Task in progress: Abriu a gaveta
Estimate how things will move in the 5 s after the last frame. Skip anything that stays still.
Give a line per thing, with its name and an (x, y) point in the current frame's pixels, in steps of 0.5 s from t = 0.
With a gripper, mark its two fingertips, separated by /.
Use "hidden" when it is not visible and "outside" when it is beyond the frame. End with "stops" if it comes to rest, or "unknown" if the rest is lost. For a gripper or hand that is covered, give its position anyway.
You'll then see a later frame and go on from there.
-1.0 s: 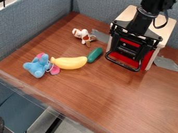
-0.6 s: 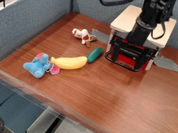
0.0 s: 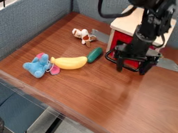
red drawer with black handle: (131, 51) (131, 51) (131, 51) (131, 51) (131, 51) (131, 51) (131, 51) (130, 53) (128, 56) (125, 59) (123, 61)
black robot gripper: (119, 71)/(142, 74) (122, 68)/(139, 63) (119, 61)/(131, 51) (117, 67)/(129, 55) (116, 73)/(128, 59) (115, 77)/(128, 63) (118, 75)/(125, 66) (118, 74)/(121, 69) (114, 79)/(117, 74) (108, 85)/(111, 80) (104, 91)/(107, 85)

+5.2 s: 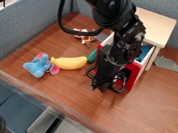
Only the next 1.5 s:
black robot gripper: (102, 92)/(106, 87) (101, 99)/(115, 89) (104, 91)/(124, 82) (112, 72)/(137, 68)

